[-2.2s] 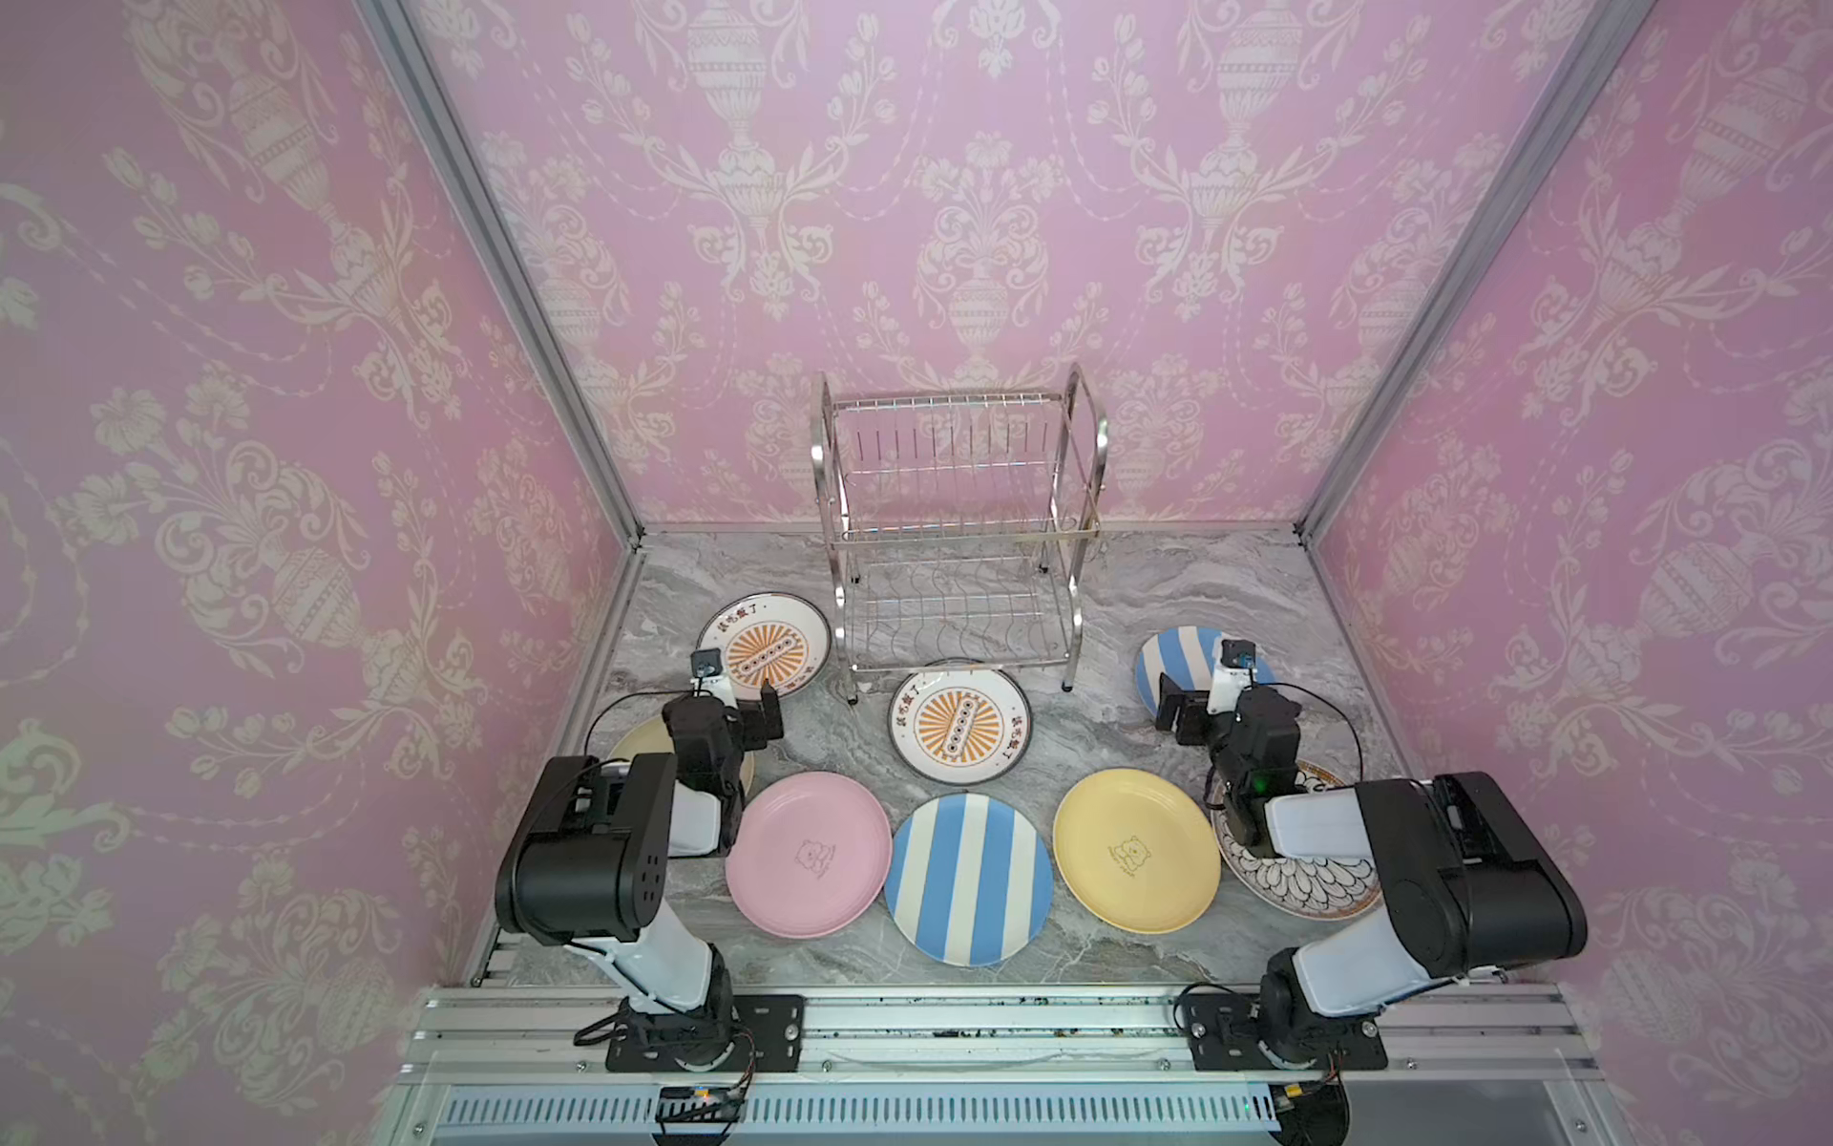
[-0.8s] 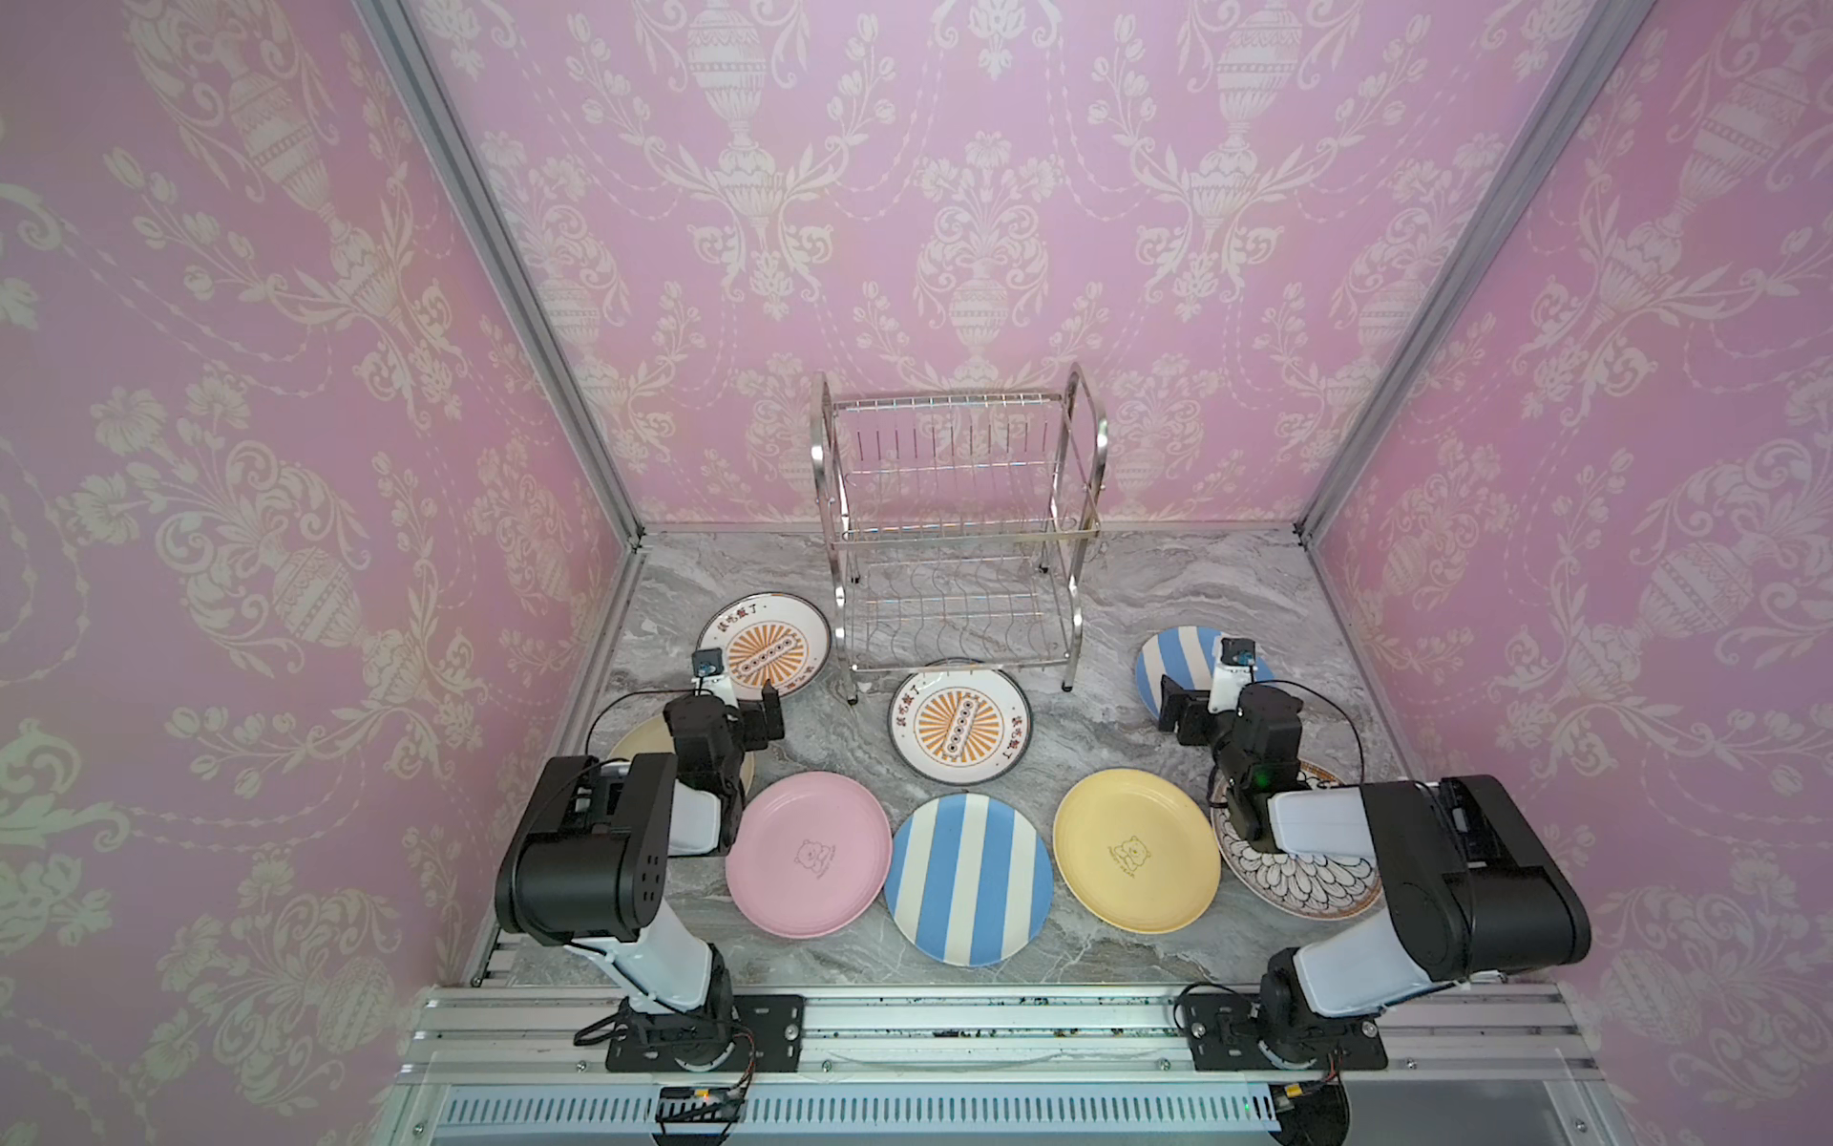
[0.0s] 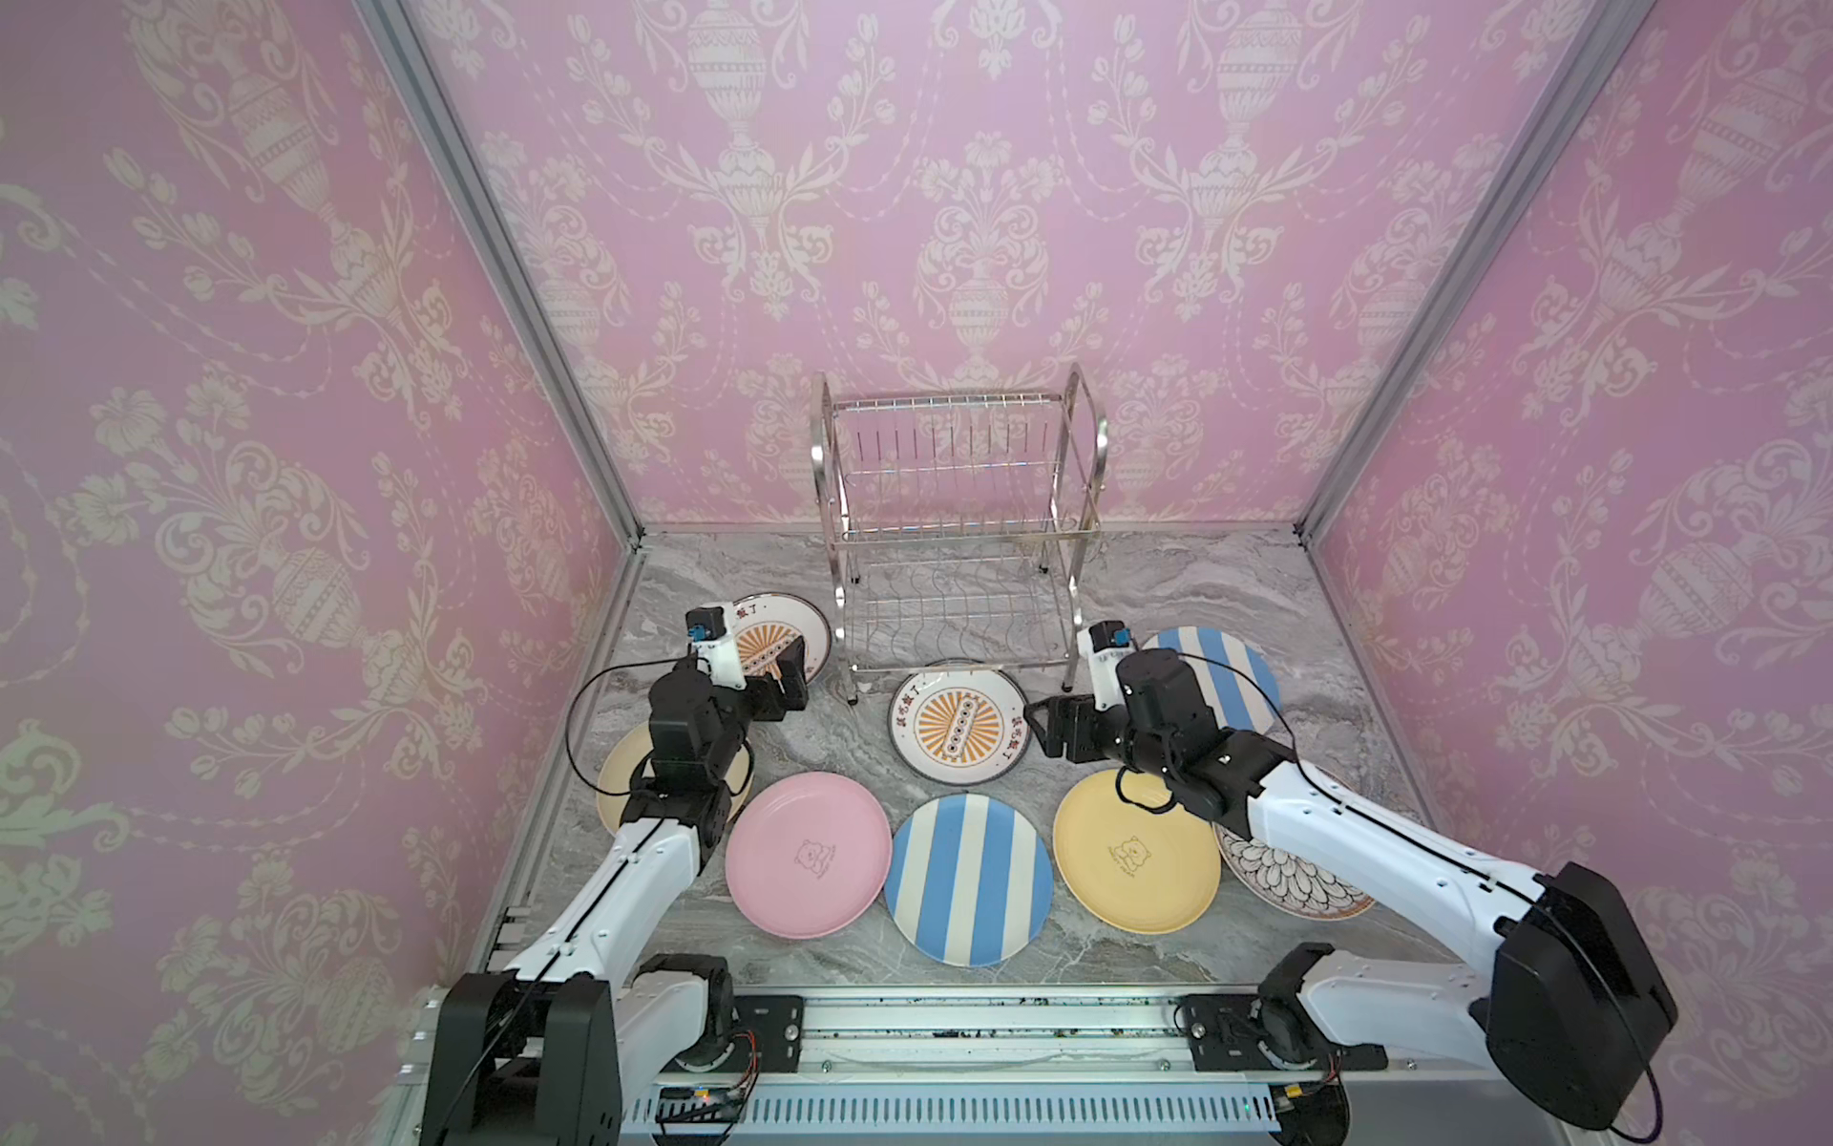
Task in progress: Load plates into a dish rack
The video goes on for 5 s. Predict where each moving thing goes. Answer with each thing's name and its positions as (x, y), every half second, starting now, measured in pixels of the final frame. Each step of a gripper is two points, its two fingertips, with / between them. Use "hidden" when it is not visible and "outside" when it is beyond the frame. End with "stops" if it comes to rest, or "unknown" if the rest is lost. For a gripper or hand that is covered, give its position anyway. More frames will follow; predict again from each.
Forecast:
white plate with orange sunburst: (959, 722) (959, 722) (959, 722) (959, 722) (959, 722) (959, 722) (955, 722) (950, 720) (958, 733) (978, 758) (1015, 776)
robot's left gripper: (729, 642)/(800, 641) (746, 673)/(814, 674) (751, 675)/(818, 678) (750, 674)/(817, 677) (752, 675)/(818, 678) (752, 674)/(819, 678) (751, 672)/(819, 676) (754, 670)/(821, 676) (756, 653)/(824, 660) (765, 635)/(833, 644) (770, 626)/(837, 637)
robot's right gripper: (1027, 708)/(1077, 704) (1015, 745)/(1061, 749) (1001, 735)/(1040, 742) (1002, 727)/(1036, 736) (1001, 720)/(1029, 731) (1003, 719)/(1020, 727) (1007, 722)/(1018, 727) (1008, 718)/(1012, 720) (1015, 721)/(1018, 723) (1037, 744)/(1040, 746) (1079, 756)/(1083, 757)

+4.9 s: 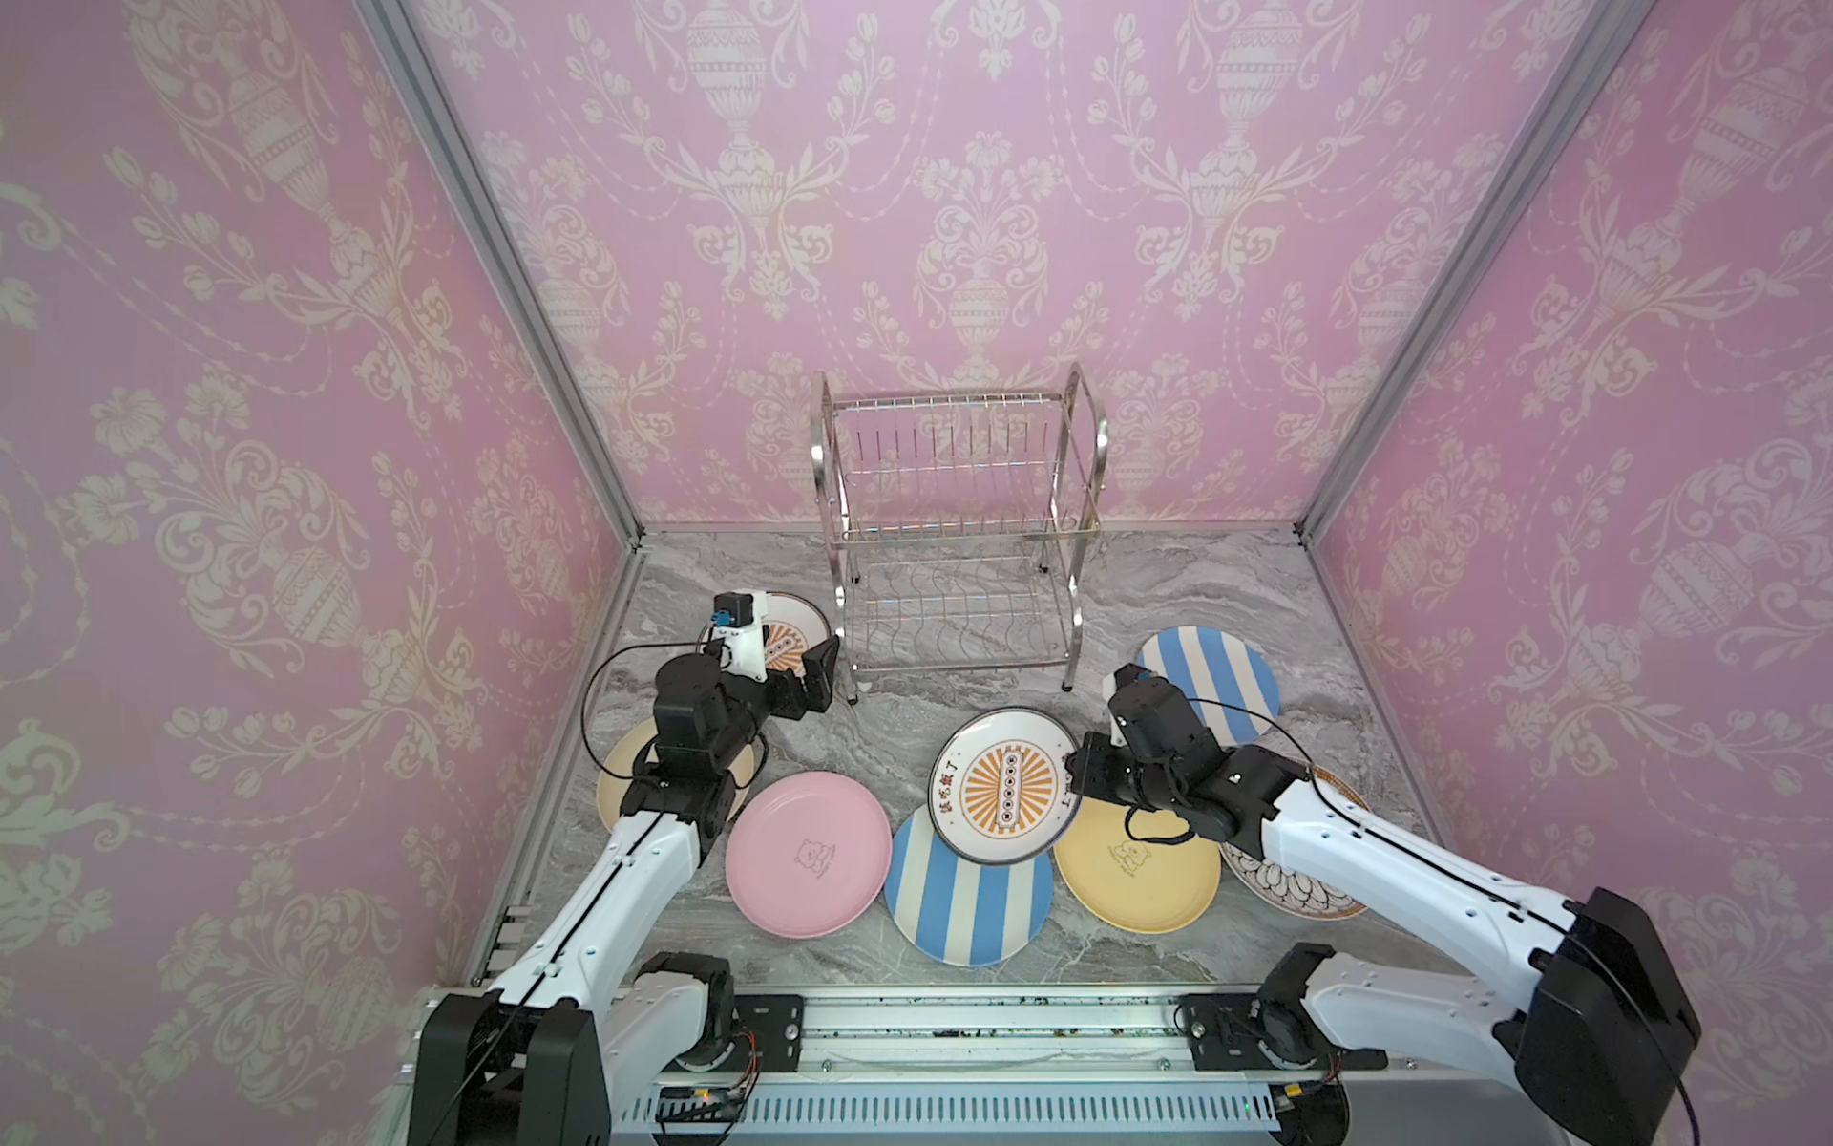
white plate with orange sunburst: (1005, 785) (1055, 690) (1105, 562) (1140, 430) (1075, 402) (1055, 394) (1050, 403) (1054, 413) (1056, 418) stops
robot's left gripper: (769, 631)/(837, 641) (774, 620)/(841, 632) (785, 577)/(851, 599) (808, 549)/(866, 579) (821, 545)/(875, 577) (808, 549)/(863, 580) stops
robot's right gripper: (1067, 762)/(1071, 763) (1126, 637)/(1130, 637) (1179, 537)/(1185, 536) (1213, 427)/(1220, 426) (1125, 395)/(1131, 394) (1093, 369)/(1098, 368) (1079, 377)/(1084, 375) (1082, 395)/(1086, 394) stops

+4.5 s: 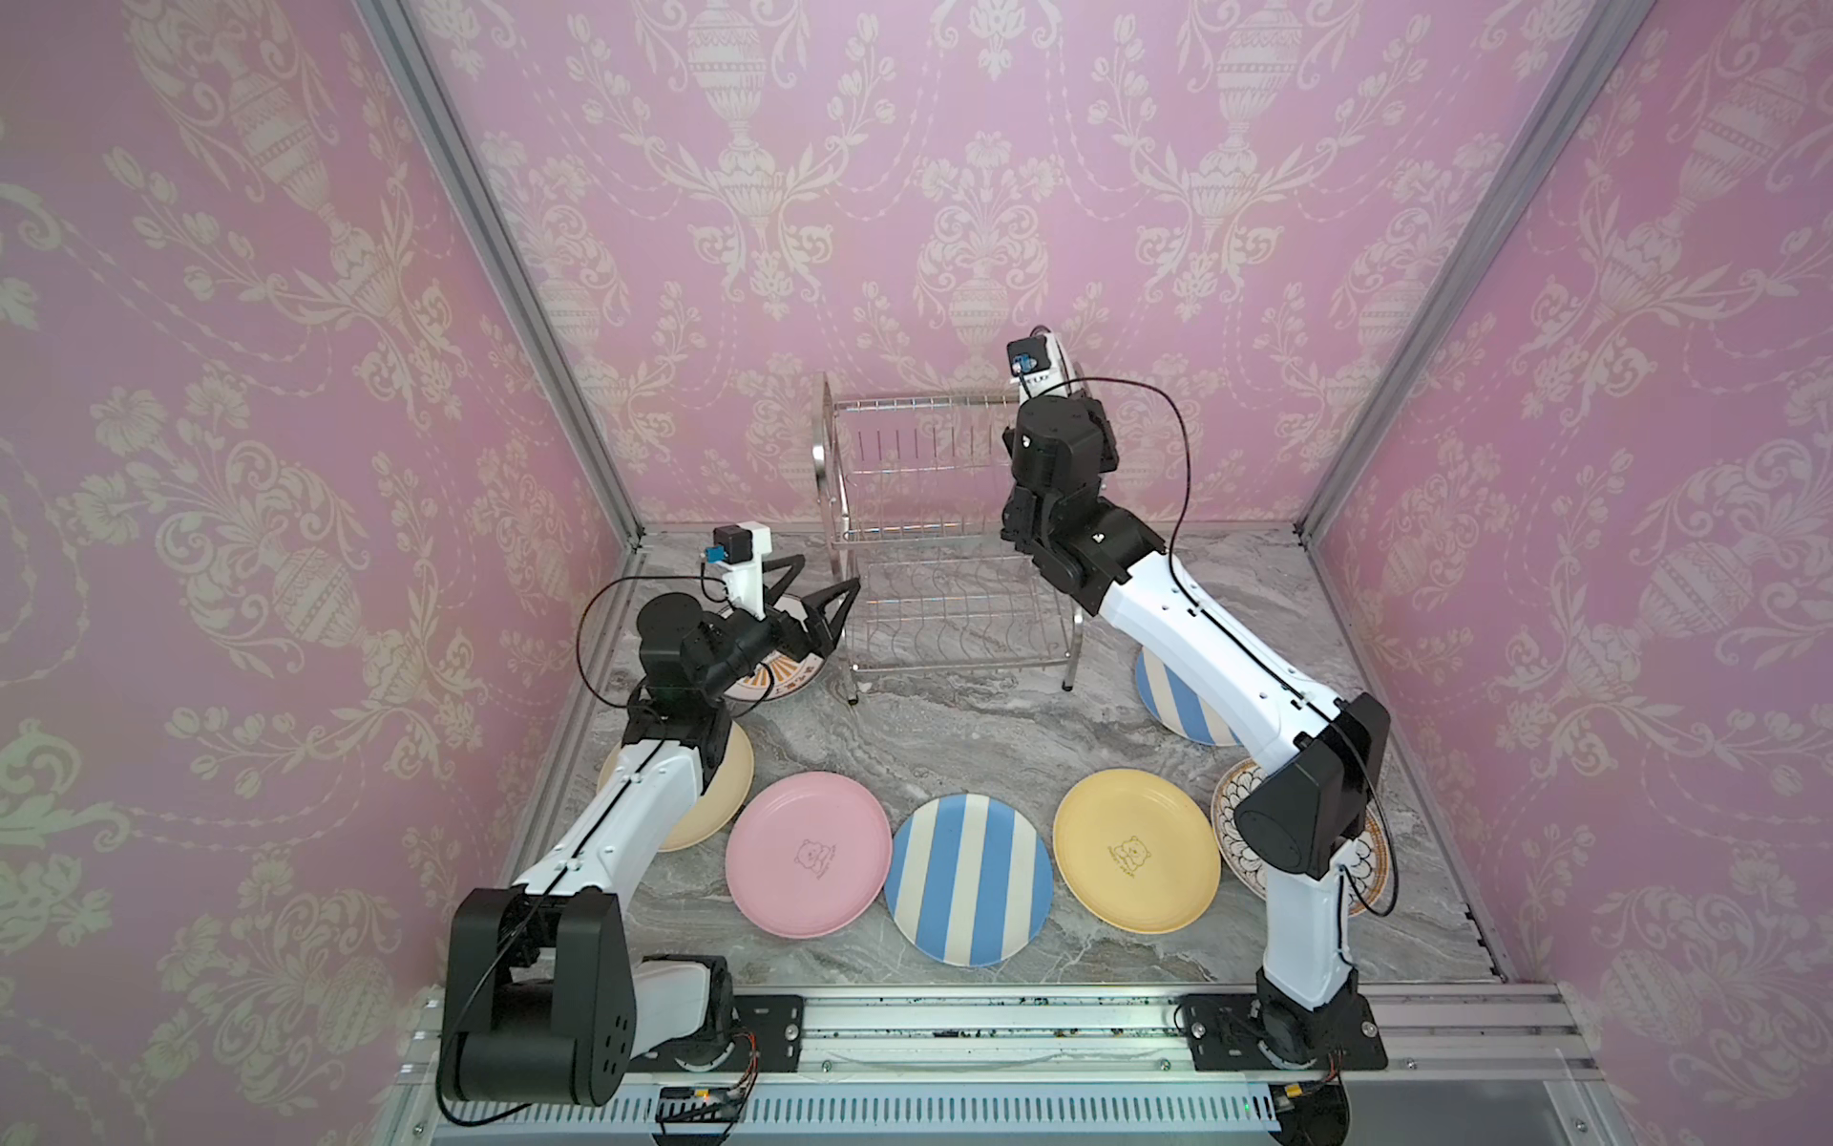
robot's left gripper: (801, 560)/(856, 582) (801, 560)/(856, 583) (801, 561)/(856, 584) (801, 564)/(855, 586) (790, 549)/(848, 570) (778, 549)/(837, 567) (762, 546)/(822, 561) (769, 540)/(825, 558) stops
robot's right gripper: (1080, 395)/(1084, 394) (1082, 394)/(1091, 392) (1084, 390)/(1104, 386) (1071, 378)/(1106, 368) (1092, 443)/(1140, 437) (1052, 490)/(1096, 491) (1069, 463)/(1095, 465) (1085, 451)/(1092, 452) (1085, 441)/(1091, 441) (1080, 415)/(1086, 414) (1102, 410)/(1107, 409)

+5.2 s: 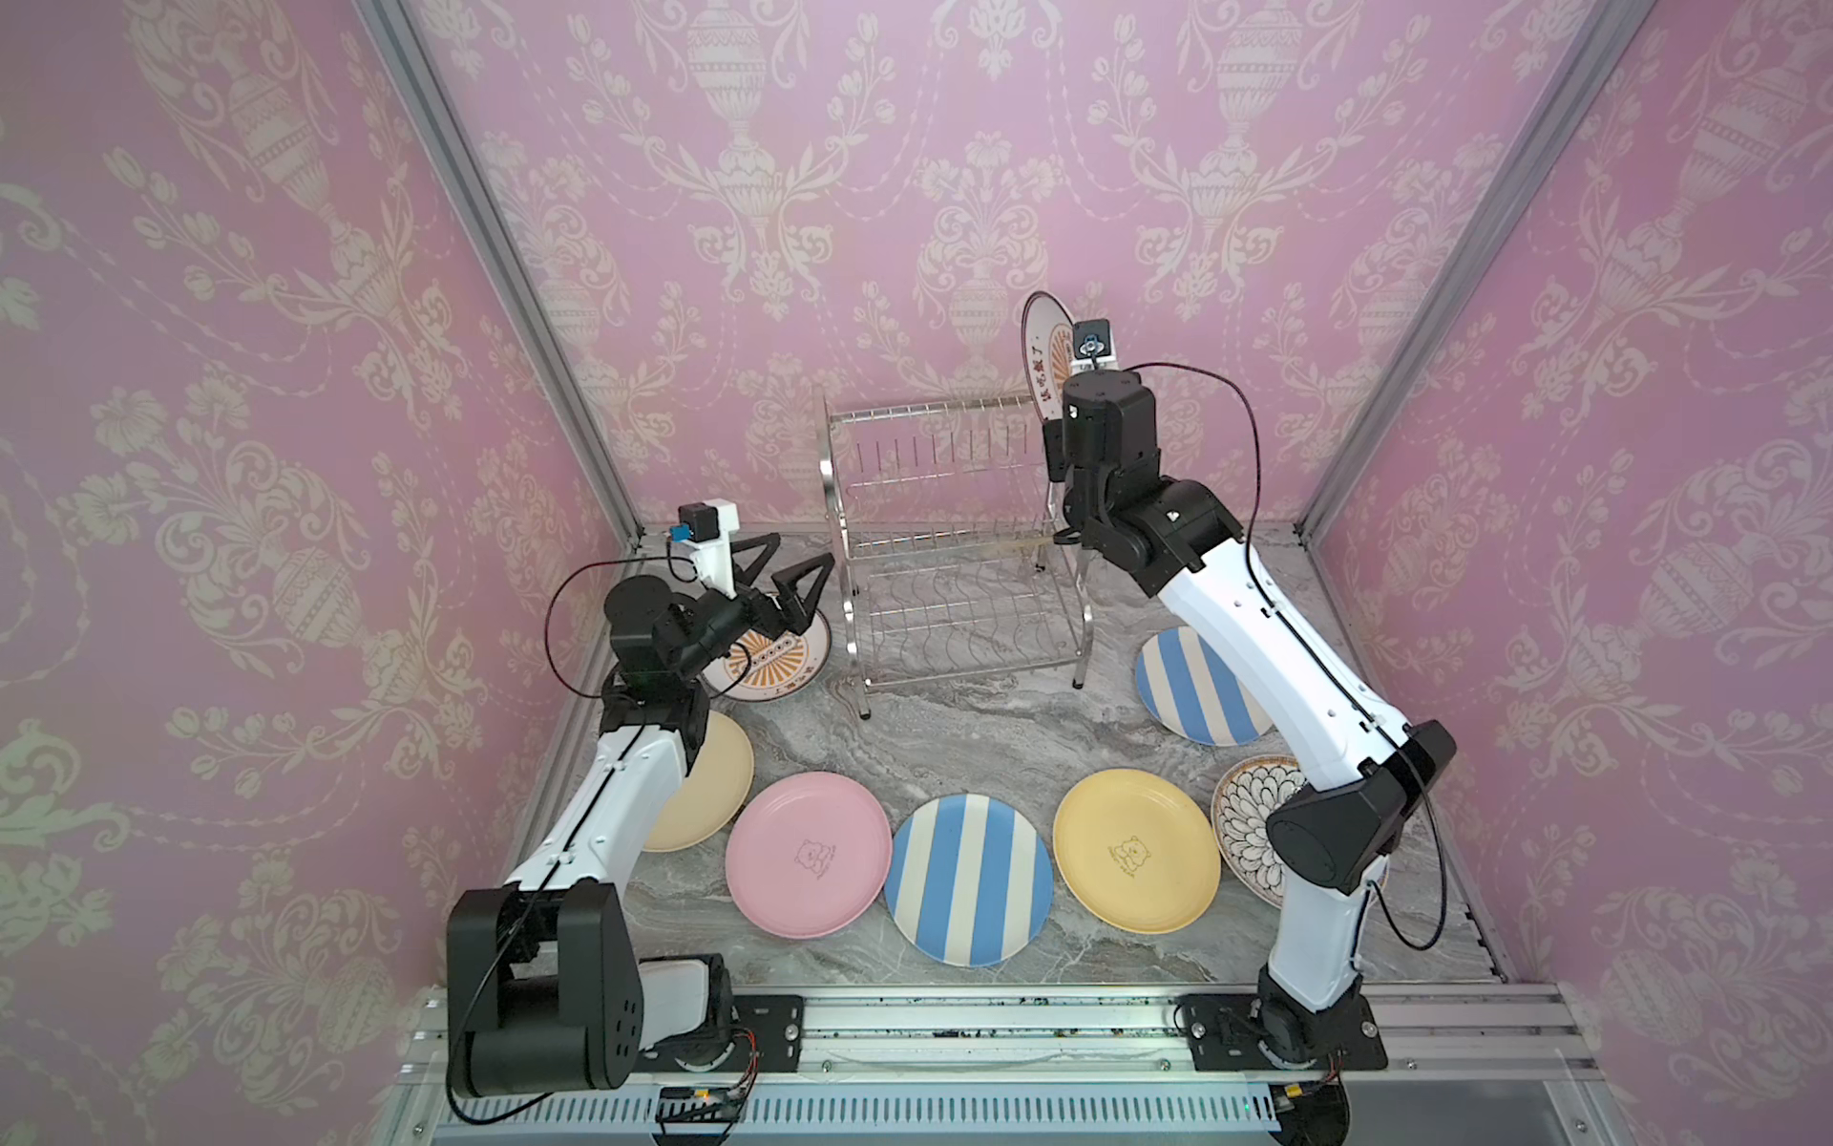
white plate with orange sunburst: (1054, 384) (1048, 390) (1042, 396) (1044, 407) (1048, 412) (1050, 413) (1058, 423) stops
robot's right gripper: (1102, 400)/(1108, 399) (1106, 398)/(1112, 398) (1092, 402)/(1097, 402) (1092, 417)/(1098, 417) (1091, 427)/(1096, 427) (1095, 429)/(1100, 428) (1083, 436)/(1101, 435) (1091, 401)/(1119, 399) (1078, 401)/(1122, 396) (1126, 414)/(1194, 410) (1215, 594)/(1277, 604)

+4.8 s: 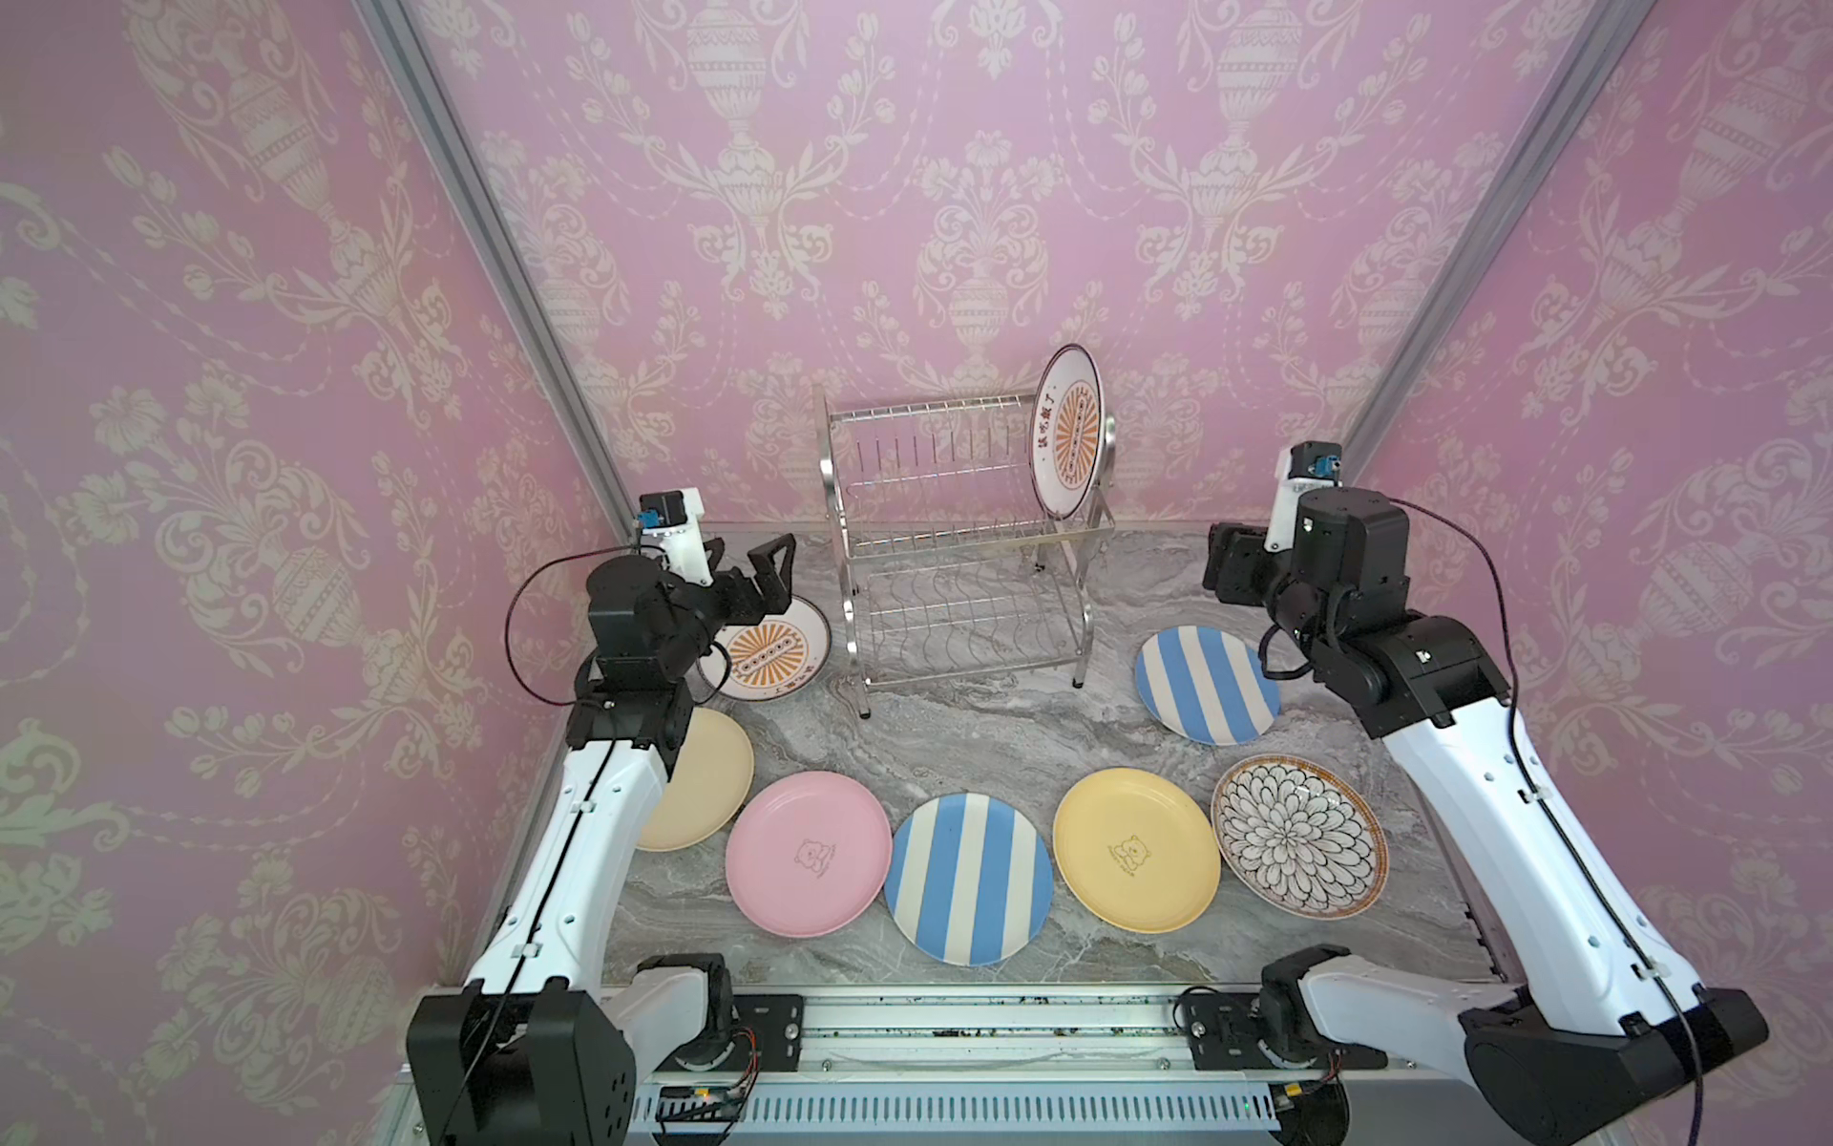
white plate with orange sunburst: (1066, 433) (1066, 433) (1066, 433) (1065, 433) (1064, 433) (1057, 431) (1042, 427) (1035, 400) (1045, 408) stops
robot's left gripper: (722, 543)/(791, 540) (758, 592)/(829, 589) (766, 593)/(837, 596) (759, 591)/(825, 591) (766, 583)/(829, 583) stops
robot's right gripper: (1211, 529)/(1276, 534) (1195, 661)/(1245, 676) (1107, 481)/(1162, 483) (1061, 450)/(1103, 447) (1073, 443)/(1111, 439) (1078, 438)/(1092, 437) (1081, 434)/(1087, 433) (1075, 395)/(1082, 394) (1082, 411)/(1089, 409) stops

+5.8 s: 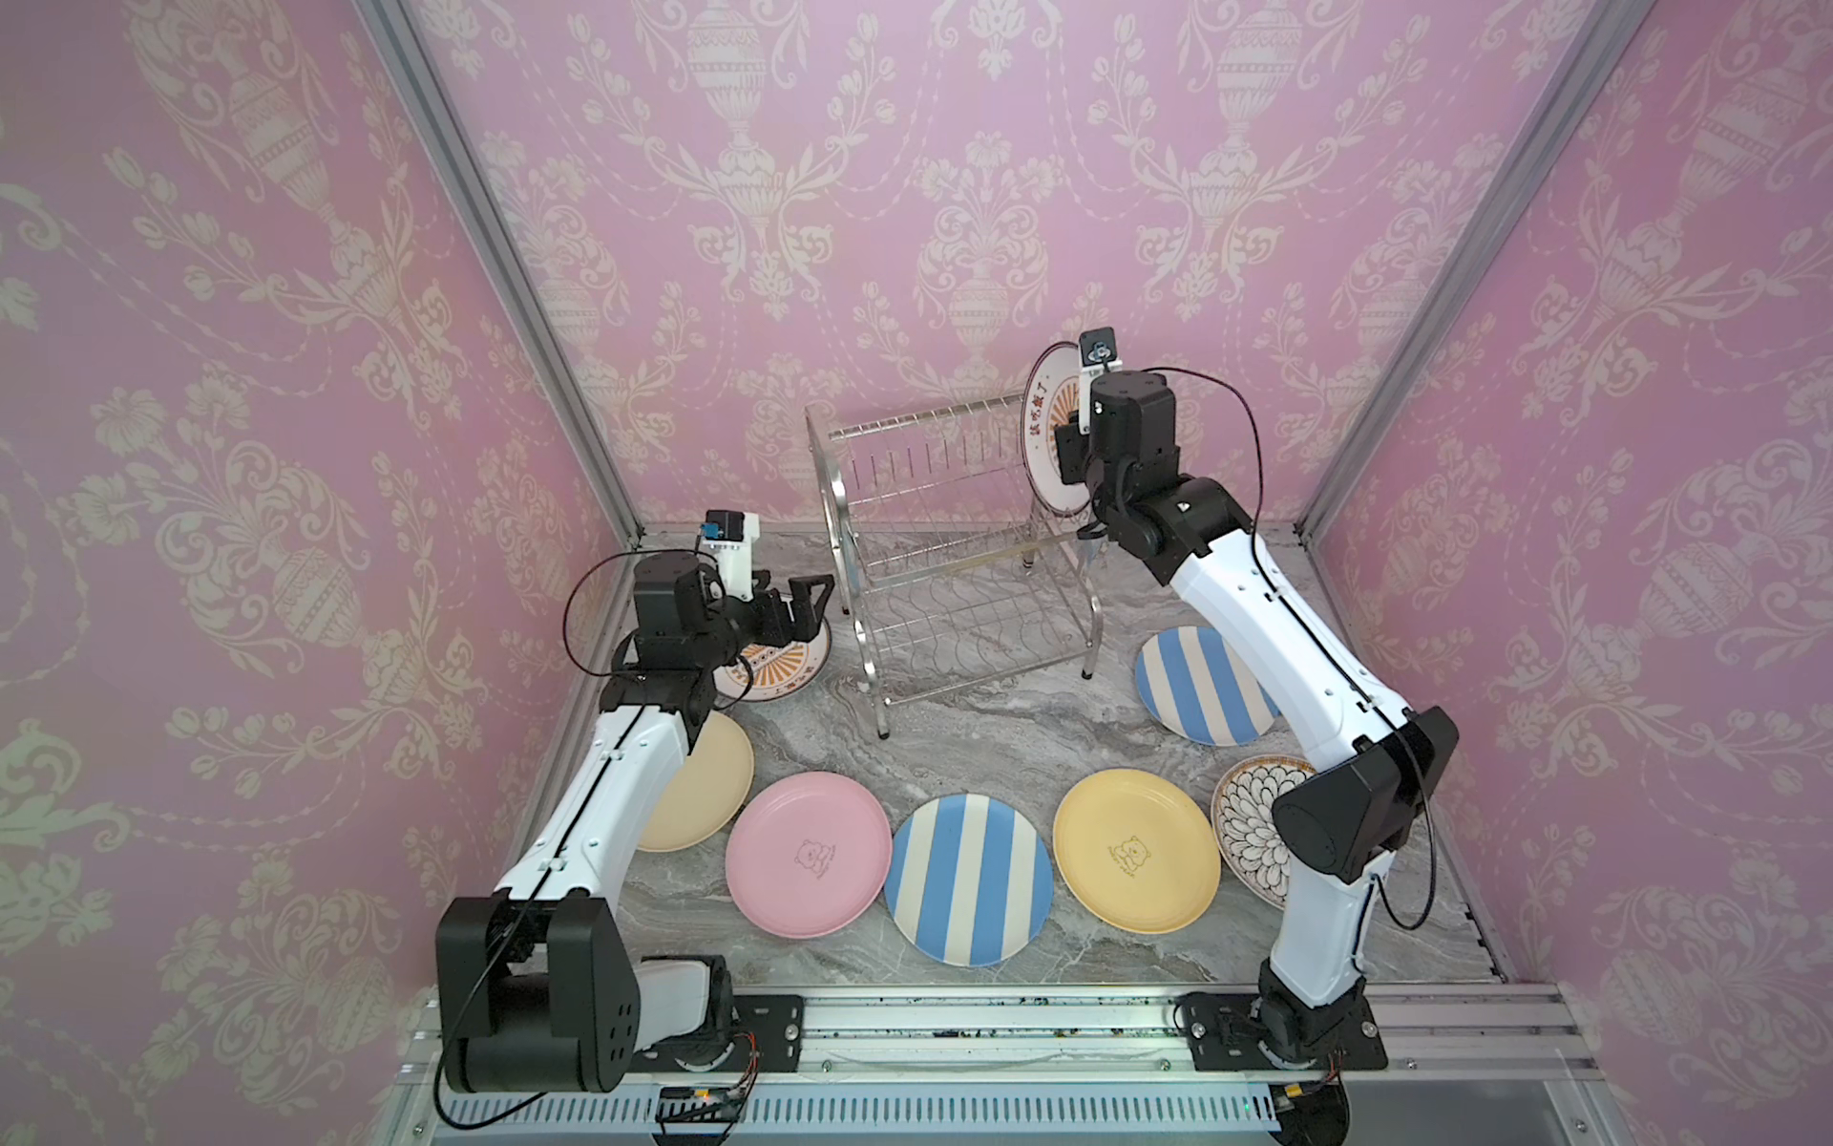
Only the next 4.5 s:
robot's left gripper: (768, 576)/(830, 580) (766, 575)/(829, 580) (749, 579)/(816, 580) (760, 620)/(826, 620) (816, 711)/(878, 713) (832, 728)/(891, 731) (840, 727)/(898, 731) stops
robot's right gripper: (1089, 409)/(1112, 405) (1088, 395)/(1138, 384) (1162, 439)/(1236, 427) (1123, 680)/(1181, 673) (1167, 796)/(1223, 824) (1182, 841)/(1234, 881) (1185, 868)/(1235, 911) (1181, 864)/(1222, 906) (1177, 863)/(1205, 896) (1174, 864)/(1188, 881)

